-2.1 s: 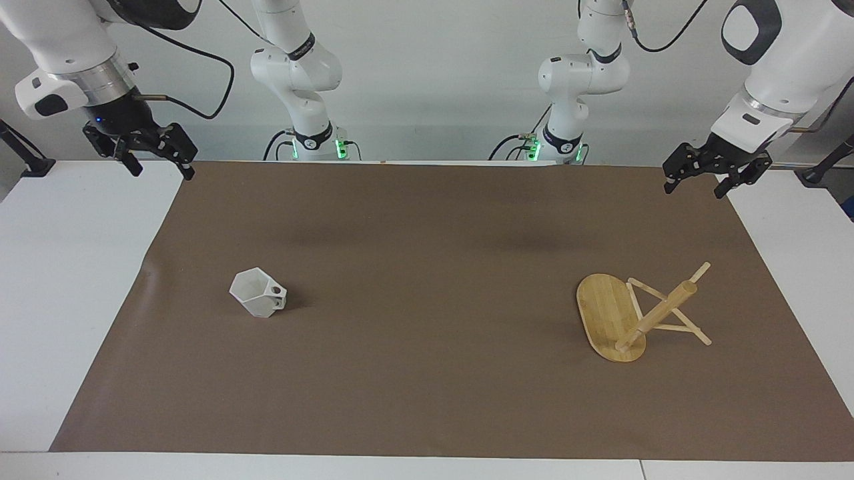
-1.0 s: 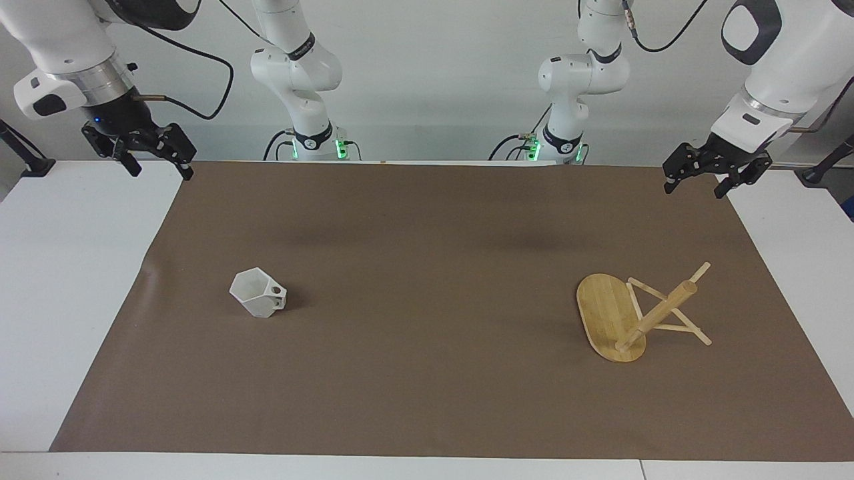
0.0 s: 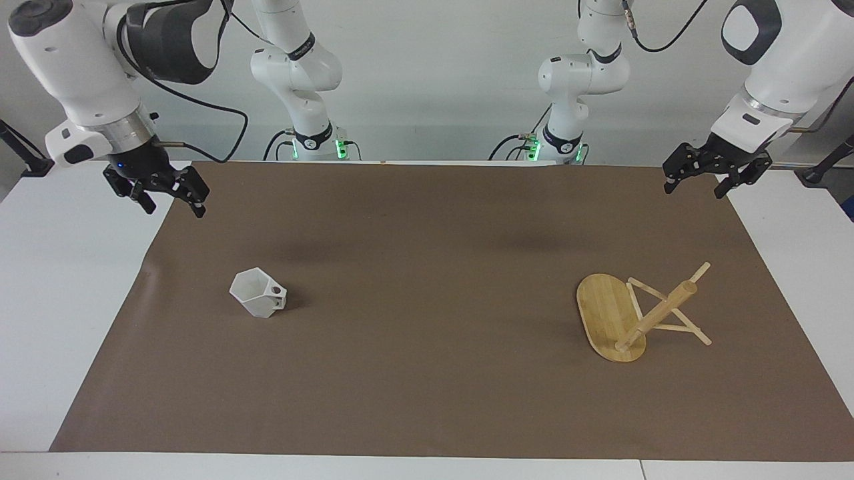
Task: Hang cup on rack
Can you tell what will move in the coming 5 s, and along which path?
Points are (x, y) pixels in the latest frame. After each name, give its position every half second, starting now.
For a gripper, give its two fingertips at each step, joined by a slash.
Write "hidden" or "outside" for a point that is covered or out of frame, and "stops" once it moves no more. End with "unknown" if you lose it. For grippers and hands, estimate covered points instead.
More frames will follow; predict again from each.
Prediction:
white hexagonal cup: (258, 293) (258, 293) (258, 293) (258, 293) (258, 293) (258, 293) (260, 294) (263, 285) (298, 263) (372, 240) (428, 210)
robot's left gripper: (671, 190)/(718, 193) (671, 190)/(718, 193) (671, 190)/(718, 193) (667, 190)/(714, 194) (665, 190)/(712, 194) (663, 191)/(709, 195) (663, 200)/(708, 199) (657, 205)/(699, 200) (649, 209)/(685, 199) (633, 219)/(649, 201) (595, 240)/(596, 209)
robot's right gripper: (155, 212)/(200, 215) (183, 246)/(224, 249) (195, 274)/(236, 276) (209, 288)/(249, 290) (214, 291)/(252, 292) (230, 295)/(247, 295) (238, 297)/(239, 297) (236, 288)/(238, 288) (272, 268)/(274, 267) (348, 247)/(350, 247) (402, 222)/(404, 222)

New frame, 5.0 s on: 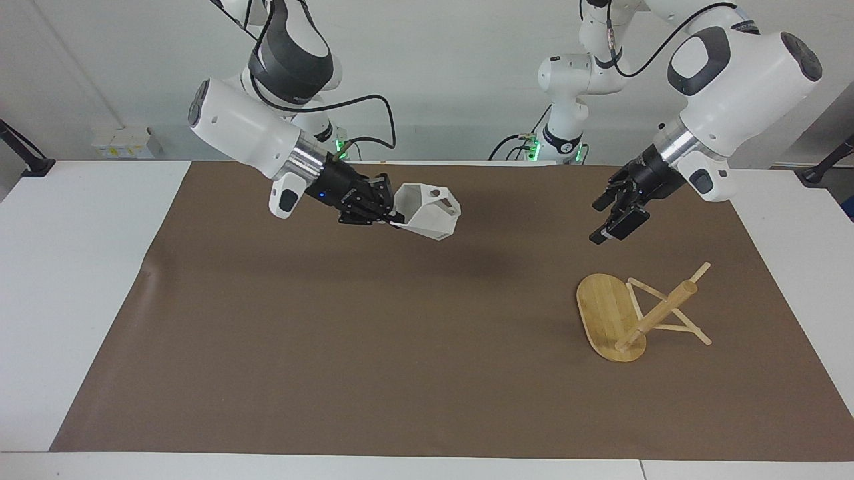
white hexagonal cup: (426, 211) (477, 192) (505, 187) (507, 185) (511, 184) (514, 183) (516, 181) stops
robot's left gripper: (597, 239)/(598, 209) (558, 242)/(550, 204) (540, 240)/(529, 200) (533, 231)/(526, 189) (543, 222)/(536, 180) (542, 214)/(536, 173) (542, 220)/(533, 179) (551, 211)/(539, 170) (548, 211)/(536, 171) (539, 209)/(528, 168) (538, 208)/(528, 178)
robot's right gripper: (400, 224)/(401, 223) (451, 205)/(452, 204) (478, 200)/(479, 199) (480, 199)/(482, 198) (485, 197)/(486, 196) (487, 196)/(488, 195) stops

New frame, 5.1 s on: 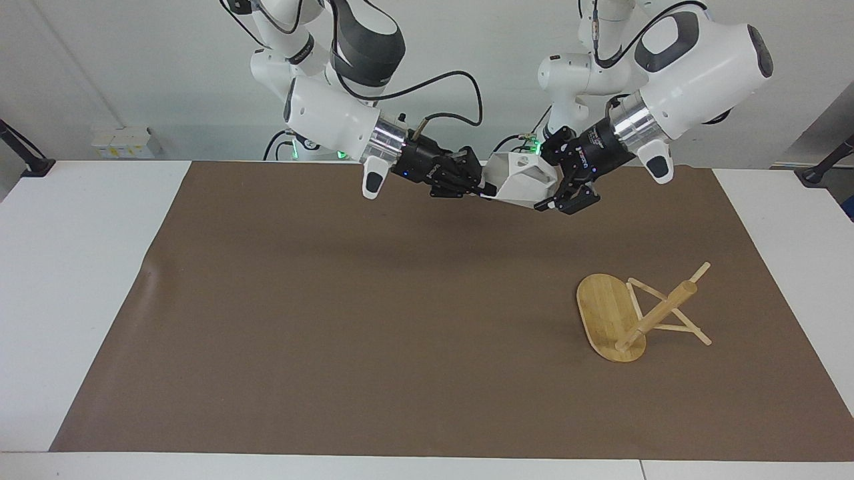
white hexagonal cup: (520, 180) (519, 188) (527, 209) (554, 241) (592, 274) (611, 293) (623, 302) (629, 305) (630, 306) (634, 307) (636, 313)
robot's left gripper: (538, 208)/(528, 178) (541, 218)/(530, 188) (550, 231)/(534, 201) (581, 251)/(557, 224) (618, 277)/(589, 255) (625, 293)/(595, 275) (635, 297)/(605, 283) (631, 296)/(603, 286) (631, 294)/(604, 285) (640, 293)/(607, 283) (648, 279)/(609, 266)
robot's right gripper: (493, 194)/(494, 193) (487, 198)/(499, 188) (467, 210)/(494, 187) (355, 258)/(396, 243) (230, 237)/(277, 227) (205, 216)/(253, 213) (184, 205)/(233, 205) (164, 185)/(215, 187) (146, 177)/(197, 181) stops

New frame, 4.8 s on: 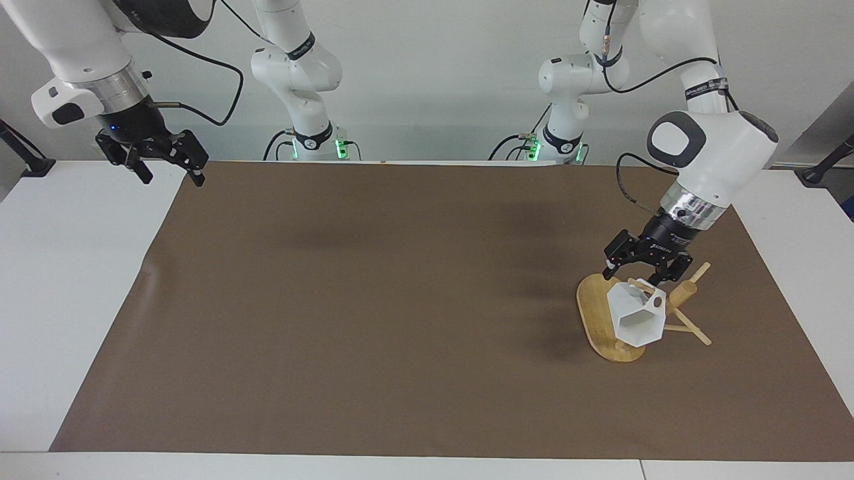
robot's left gripper: (646, 290)/(609, 278) (651, 260)/(609, 243) (631, 254)/(598, 224) (628, 242)/(625, 212) (636, 231)/(653, 209) (647, 209)/(688, 203) (654, 199)/(699, 198) (663, 184)/(712, 184) (665, 182)/(714, 182) stops

